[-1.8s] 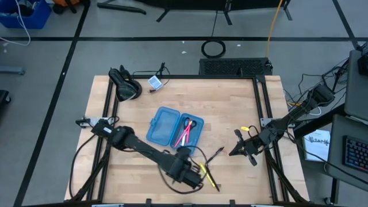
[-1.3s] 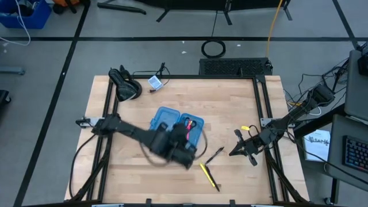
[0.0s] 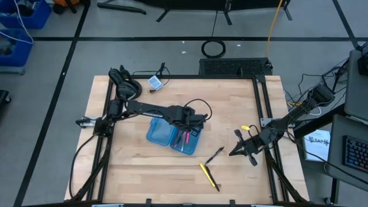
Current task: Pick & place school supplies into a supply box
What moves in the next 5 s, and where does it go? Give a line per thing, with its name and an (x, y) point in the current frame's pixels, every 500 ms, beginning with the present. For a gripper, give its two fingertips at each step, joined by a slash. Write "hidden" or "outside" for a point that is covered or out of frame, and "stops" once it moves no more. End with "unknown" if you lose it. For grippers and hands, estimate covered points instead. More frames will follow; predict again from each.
pink pen: (182, 136) (182, 136) (182, 136) (182, 136) (182, 136) (182, 136) (183, 135) (184, 131) stops
pink pencil: (189, 132) (189, 132) (189, 132) (189, 132) (189, 132) (189, 131) (189, 131) (189, 126) (189, 123) stops
black-handled scissors: (187, 132) (187, 132) (187, 132) (187, 132) (187, 132) (187, 132) (187, 131) (187, 127) (187, 124) stops
robot's left gripper: (185, 124)/(187, 125) (182, 124)/(184, 125) (182, 125)/(185, 127) (181, 114)/(186, 119) (165, 129)/(167, 133) (168, 151)/(168, 152) (181, 157)/(182, 157) (190, 148)/(190, 149) (190, 150)/(190, 150) (168, 147)/(168, 147) (163, 120)/(163, 120)
robot's right gripper: (230, 155)/(230, 155) (230, 155)/(230, 155) (230, 155)/(230, 155) (230, 155)/(230, 155) (230, 155)/(230, 155) (230, 154)/(230, 154) (227, 145)/(227, 145) stops

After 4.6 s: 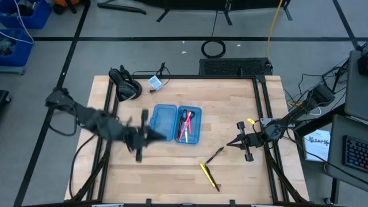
robot's left gripper: (168, 136)/(168, 136) (163, 126)/(163, 126) (156, 132)/(156, 133) (156, 132)/(156, 132) (156, 129)/(156, 130) (156, 130)/(156, 131) (156, 129)/(156, 130) stops
robot's right gripper: (227, 145)/(227, 145) (228, 144)/(228, 144) (222, 140)/(222, 140) (206, 167)/(206, 167) (212, 159)/(212, 159) (213, 157)/(213, 157) (201, 157)/(201, 157) (213, 157)/(213, 157) (221, 151)/(221, 151) (223, 150)/(221, 143) (226, 151)/(222, 143)

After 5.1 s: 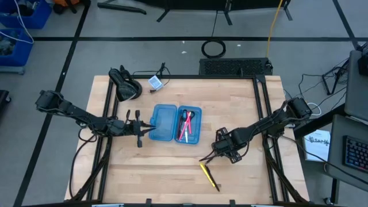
dark purple pen: (214, 156) (214, 156) (214, 156) (214, 156) (213, 155) (211, 150) (210, 143) (208, 143) (206, 145) stops
robot's right gripper: (226, 151)/(222, 143) (221, 151)/(217, 144) (220, 152)/(216, 145) (218, 152)/(214, 148) (218, 151)/(217, 150) (216, 145)/(216, 145) (211, 146)/(211, 146) (210, 134)/(207, 130) (209, 141)/(206, 137) stops

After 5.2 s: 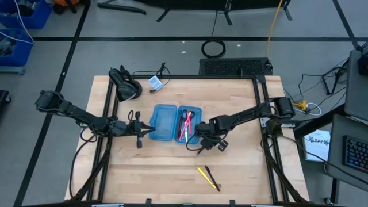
robot's right gripper: (213, 142)/(210, 140) (212, 143)/(212, 142) (210, 143)/(209, 142) (208, 141)/(208, 141) (208, 144)/(206, 141) (205, 138)/(203, 135) (211, 145)/(205, 139) (210, 143)/(203, 136) (209, 143)/(203, 138) (211, 146)/(206, 141) (212, 144)/(210, 143)

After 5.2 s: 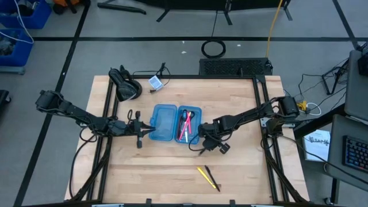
dark purple pen: (206, 145) (207, 144) (208, 143) (206, 136) (199, 125) (190, 116) (193, 125) (196, 125) stops
robot's right gripper: (210, 142)/(210, 142) (209, 141)/(208, 141) (210, 141)/(209, 141) (206, 141)/(206, 140) (200, 123)/(200, 123) (193, 112)/(193, 111) (192, 118)/(192, 118) (192, 121)/(190, 120) (193, 122)/(188, 121) (185, 125)/(184, 122) (200, 124)/(200, 124)

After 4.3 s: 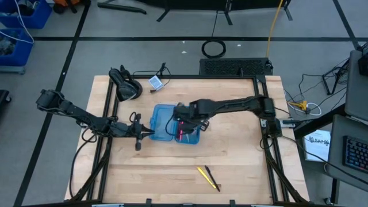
robot's left gripper: (155, 132)/(155, 133) (155, 132)/(155, 133) (155, 129)/(156, 131) (155, 124)/(155, 125) (175, 140)/(176, 141) (191, 162)/(192, 164) (200, 163)/(200, 165) (209, 152)/(209, 154) (209, 164)/(206, 170) (210, 168)/(204, 178) (206, 168)/(200, 177)
robot's right gripper: (190, 119)/(186, 116) (191, 128)/(191, 128) (208, 125)/(208, 125) (216, 127)/(216, 127) (217, 135)/(217, 135) (220, 142)/(220, 142) stops

